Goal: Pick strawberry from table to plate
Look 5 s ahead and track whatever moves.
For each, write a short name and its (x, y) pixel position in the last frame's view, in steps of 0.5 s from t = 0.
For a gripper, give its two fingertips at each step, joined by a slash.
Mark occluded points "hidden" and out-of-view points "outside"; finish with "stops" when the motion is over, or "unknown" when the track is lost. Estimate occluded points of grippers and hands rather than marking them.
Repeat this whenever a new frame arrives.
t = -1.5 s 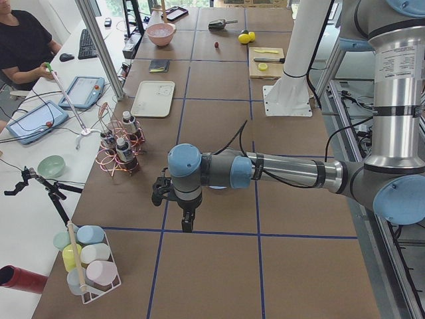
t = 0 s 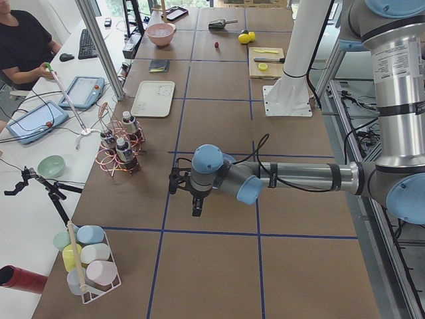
blue plate: (218, 171) (218, 171) (218, 171) (218, 171) (218, 171) (219, 171) (221, 167) (224, 164) (215, 142) (207, 119) (199, 98)
robot's left gripper: (193, 213)/(196, 191) (212, 203)/(212, 182) (216, 198)/(215, 179) (214, 195)/(214, 179) (215, 194)/(215, 181) (217, 195)/(216, 184) (217, 191)/(217, 188) (224, 180)/(224, 179) (212, 159)/(212, 158) (197, 122)/(196, 121) (209, 108)/(209, 107)

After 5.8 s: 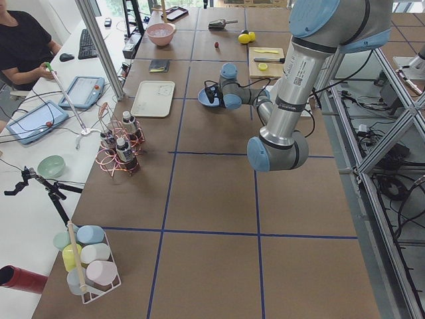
red strawberry: (216, 45) (216, 45) (216, 45) (216, 45) (216, 45) (216, 44) (216, 43) (216, 42) (216, 42) (215, 58) (215, 73)
robot's left gripper: (222, 107)/(220, 104) (214, 105)/(210, 92) (200, 103)/(196, 89) (197, 104)/(194, 89) (197, 104)/(194, 90) (197, 103)/(193, 89) (197, 102)/(193, 88) (197, 102)/(194, 87) (191, 103)/(188, 88) (178, 118)/(179, 104) (169, 148)/(175, 134)
robot's right gripper: (205, 9)/(206, 5) (207, 19)/(208, 14) (212, 35)/(212, 29) (215, 45)/(216, 39) (215, 48)/(215, 42) (215, 48)/(215, 42) (216, 47)/(216, 42) (216, 46)/(216, 44) (213, 45)/(213, 43) (208, 50)/(208, 49) (213, 71)/(213, 69)

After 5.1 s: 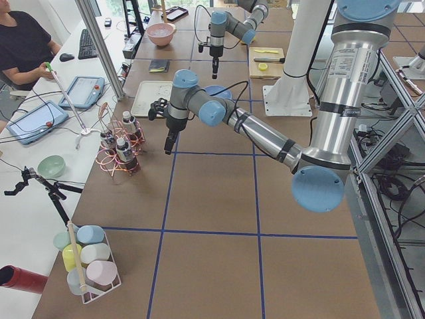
red strawberry: (214, 76) (214, 89) (214, 95) stops
robot's left gripper: (168, 153)/(174, 139) (168, 159)/(175, 145) (169, 159)/(176, 145) (169, 159)/(175, 145) (169, 159)/(175, 145) (169, 159)/(176, 144) (168, 164)/(175, 149) (165, 195)/(175, 176) (175, 227)/(185, 205) (187, 241)/(193, 218) (190, 242)/(195, 218)
robot's right gripper: (213, 76)/(213, 74) (213, 93)/(213, 90) (212, 97)/(212, 94) (212, 98)/(212, 95) (213, 98)/(213, 91) (210, 76)/(210, 68) (204, 42)/(202, 34) (207, 11)/(205, 6) (215, 2)/outside stops

